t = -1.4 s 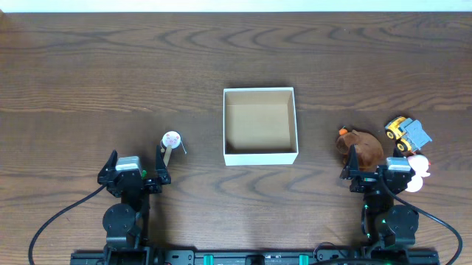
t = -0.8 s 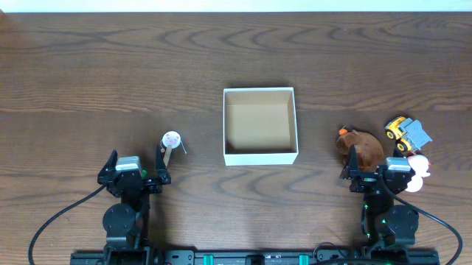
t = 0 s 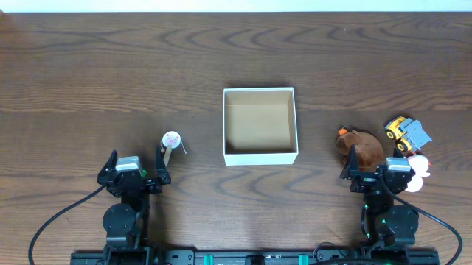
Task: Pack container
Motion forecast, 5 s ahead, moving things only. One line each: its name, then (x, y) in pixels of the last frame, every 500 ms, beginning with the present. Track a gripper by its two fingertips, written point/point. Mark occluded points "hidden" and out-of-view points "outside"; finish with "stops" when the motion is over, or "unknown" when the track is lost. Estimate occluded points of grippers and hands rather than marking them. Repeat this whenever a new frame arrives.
yellow and grey toy truck: (408, 134) (408, 134) (408, 134) (408, 134) (408, 134) (408, 134) (406, 136) (396, 135) (365, 115) (334, 95) (291, 87)
robot's left gripper: (117, 152)/(156, 147) (117, 152)/(156, 147) (110, 150)/(151, 143) (111, 146)/(152, 137) stops
robot's right gripper: (353, 146)/(394, 149) (350, 146)/(389, 151) (359, 130)/(396, 139) (389, 113)/(430, 121) (394, 121)/(431, 112) (395, 129)/(426, 115) (393, 137)/(418, 127) (392, 143)/(407, 138) (393, 133)/(409, 131) (365, 86)/(384, 85) (279, 89)/(298, 88)

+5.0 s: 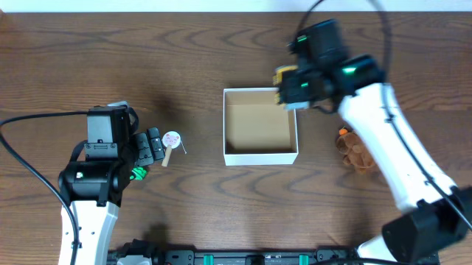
yellow and grey toy truck: (291, 87) (285, 99) (279, 111) (275, 118) (277, 121) stops
brown plush animal: (360, 149) hidden hidden hidden hidden (360, 149) (360, 149) (360, 149) (358, 149) (358, 138) (299, 85)
robot's right gripper: (279, 89)/(298, 88) (265, 106)/(283, 106) (271, 107)/(288, 106) (266, 113)/(284, 112) (259, 111)/(288, 110) (256, 107)/(289, 104) (356, 80)/(393, 101) (348, 140)/(379, 160) (349, 147)/(364, 158) (357, 133)/(361, 136) (291, 92)/(296, 93)

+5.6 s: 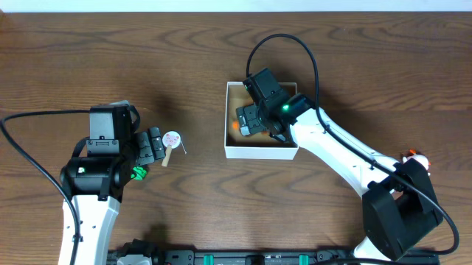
brown plush animal: (252, 120) (244, 114) stops
pink toy duck with hat: (412, 172) (412, 172) (412, 172) (412, 172) (408, 169) (399, 163) (338, 91) (290, 91) (281, 97) (271, 102) (268, 105)
robot's right gripper: (243, 117)/(272, 109) (253, 95)/(286, 85) (374, 109)/(410, 133) (410, 150)/(433, 181) (404, 169)/(420, 190) (402, 171)/(402, 171) (336, 90)/(336, 90) (273, 96)/(273, 96) (259, 95)/(280, 96) (265, 85)/(291, 85) (395, 93)/(427, 119)

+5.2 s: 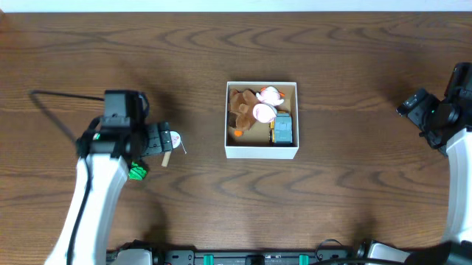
small white rattle drum with wooden handle: (170, 145) (170, 145) (171, 145) (180, 131) (203, 93) (250, 105) hidden (255, 132) stops
robot's left gripper: (128, 144)/(165, 137) (146, 155)/(179, 153) (161, 157)/(175, 157) (167, 158)/(169, 158) (196, 105)/(198, 106) (244, 129)/(248, 131) (199, 107)/(235, 125) (84, 136)/(123, 116) (119, 170)/(147, 147) (127, 176)/(152, 152) (132, 180)/(152, 160)
robot's right gripper: (407, 110)/(438, 138) (398, 114)/(428, 141) stops

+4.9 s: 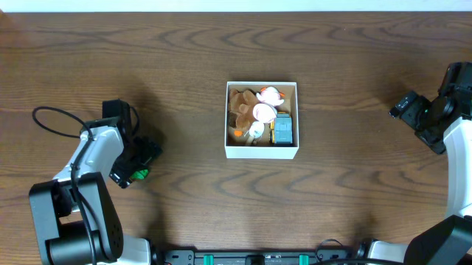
small green ridged toy: (139, 172) (141, 169) (143, 166) (160, 153) (203, 127) (229, 110) hidden (238, 141) stops
robot's left gripper: (131, 180)/(153, 159) (135, 176)/(149, 163) (138, 173)/(146, 165) (139, 162)/(147, 155) (182, 104)/(193, 103) (241, 125)/(251, 129) (240, 120)/(260, 129) (203, 106)/(234, 116) (126, 92)/(165, 88) (119, 93)/(159, 88) (99, 132)/(144, 123)
robot's right gripper: (398, 112)/(428, 138) (398, 112)/(428, 138) (398, 112)/(428, 138) (398, 112)/(428, 138) (398, 112)/(428, 138) (398, 112)/(428, 138) (397, 112)/(428, 138) (393, 109)/(424, 133) (333, 82)/(369, 93) (330, 89)/(367, 98) (352, 90)/(397, 99)

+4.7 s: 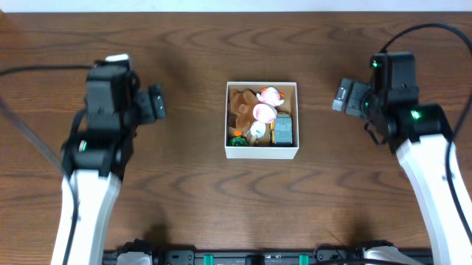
robot's left gripper: (110, 98)/(152, 91) (96, 157)/(141, 149) (91, 184)/(136, 173) (91, 184)/(136, 173) (91, 184)/(136, 173) (91, 184)/(135, 173) (91, 184)/(135, 173) (91, 184)/(135, 173) (91, 184)/(135, 173) (90, 184)/(135, 173) (96, 164)/(139, 153)
robot's right gripper: (342, 90)/(382, 99) (349, 112)/(393, 120) (351, 154)/(393, 162) (351, 173)/(393, 180) (357, 173)/(399, 182) (369, 158)/(407, 171) (362, 141)/(407, 146) (348, 147)/(390, 147) stops

